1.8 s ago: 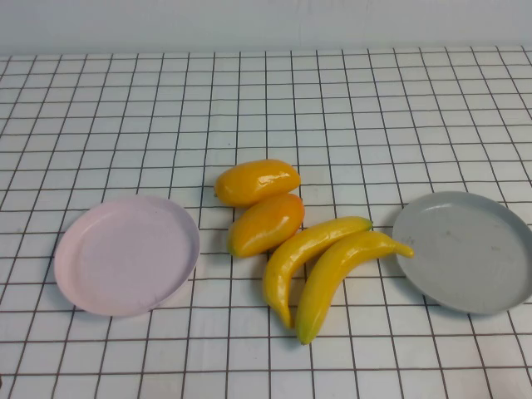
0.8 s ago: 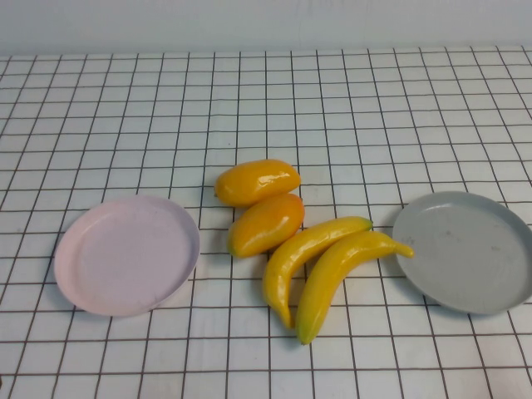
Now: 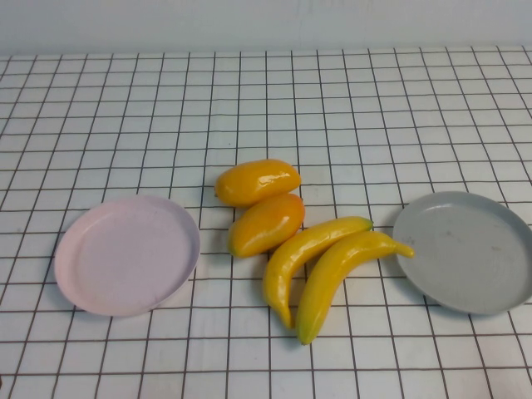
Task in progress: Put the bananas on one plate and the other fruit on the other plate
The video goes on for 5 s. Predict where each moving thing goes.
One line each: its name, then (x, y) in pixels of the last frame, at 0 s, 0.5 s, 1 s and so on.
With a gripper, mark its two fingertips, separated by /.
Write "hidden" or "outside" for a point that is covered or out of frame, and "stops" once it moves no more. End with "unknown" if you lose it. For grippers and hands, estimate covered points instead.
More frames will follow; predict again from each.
orange mango with green tip: (267, 224) (267, 224) (267, 224) (267, 224) (267, 224) (267, 224) (261, 205) (256, 186) (250, 167) (136, 216) (95, 246)
robot's left gripper: outside outside outside outside (63, 242)/(63, 242) (202, 179)/(247, 209) (253, 197)/(288, 229) (253, 212)/(279, 238) (232, 156)/(263, 184) (86, 214)/(129, 228) (81, 242)/(123, 253)

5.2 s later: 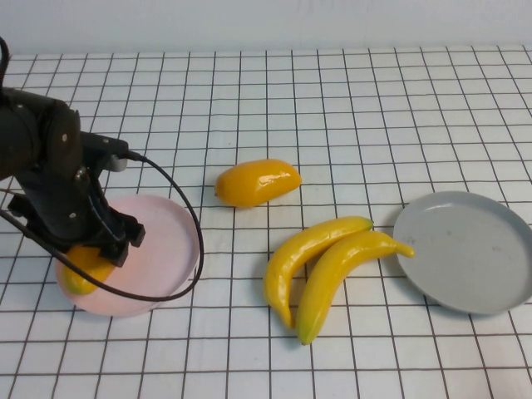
orange mango with green tip: (95, 254) (107, 263) (110, 265) (110, 265) (111, 265) (111, 265) (111, 265) (106, 266) (96, 266) (89, 266) (86, 268)
yellow-orange mango: (257, 183) (257, 183) (257, 183) (257, 182) (254, 178) (235, 169) (216, 160) (178, 214) (160, 244) (153, 252) (150, 250)
robot's left gripper: (76, 246)/(118, 258) (69, 253)/(122, 267) (148, 123)/(195, 152) (249, 165)/(267, 206) (255, 165)/(270, 206) (251, 175)/(268, 202) (201, 159)/(229, 176) (136, 223)/(173, 238) (145, 234)/(191, 247) (110, 178)/(160, 193) (72, 242)/(72, 242)

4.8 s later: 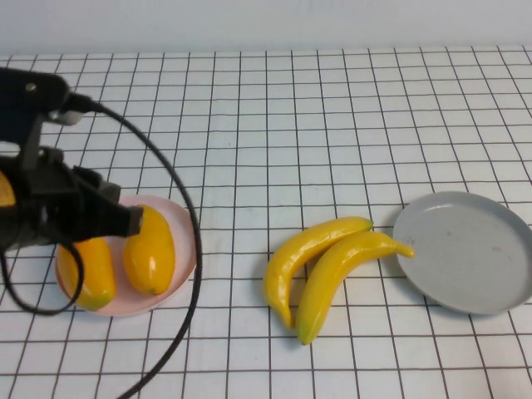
robot's left gripper: (108, 197)/(111, 197) (33, 303)/(33, 303) outside outside outside stops
robot's right gripper: outside outside outside outside outside outside outside outside (498, 296)/(498, 296) (405, 284)/(418, 279) (321, 250)/(363, 250)

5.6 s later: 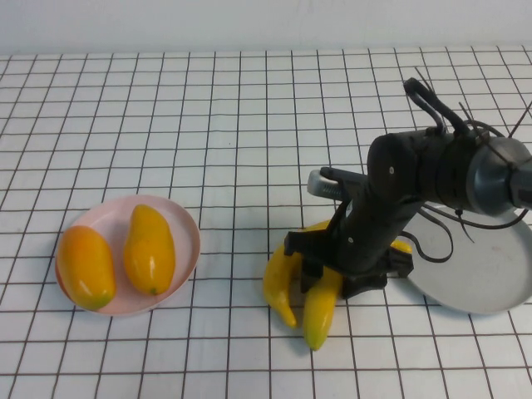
yellow banana: (341, 273) (406, 234) (517, 219) (471, 240) (462, 244) (462, 244) (462, 244) (462, 244) (462, 244) (462, 244) (455, 243)
yellow banana: (301, 256) (296, 252) (296, 252) (296, 252) (296, 252) (285, 247) (307, 233) (339, 218) (476, 215) (528, 227) (519, 236)
robot's right gripper: (307, 284)/(343, 291) (382, 256)/(412, 249) (498, 240)/(528, 234) (469, 232)/(510, 224) (312, 246)/(352, 237) (243, 288)/(281, 275) (256, 286)/(285, 276) (320, 267)/(343, 255) (491, 254)/(518, 247) (526, 262)/outside (504, 274)/(528, 265)

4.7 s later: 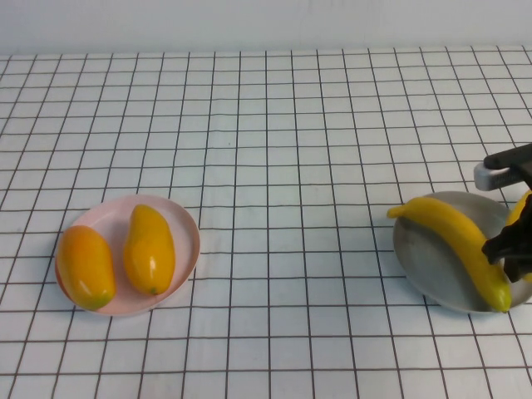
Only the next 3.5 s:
yellow banana: (462, 244) (451, 241) (439, 239) stops
yellow banana: (526, 235) (514, 237) (501, 239) (501, 245) stops
robot's right gripper: (517, 272)/outside (498, 274)/(522, 264) (480, 268)/(509, 256) (481, 222)/(510, 213) outside outside outside outside

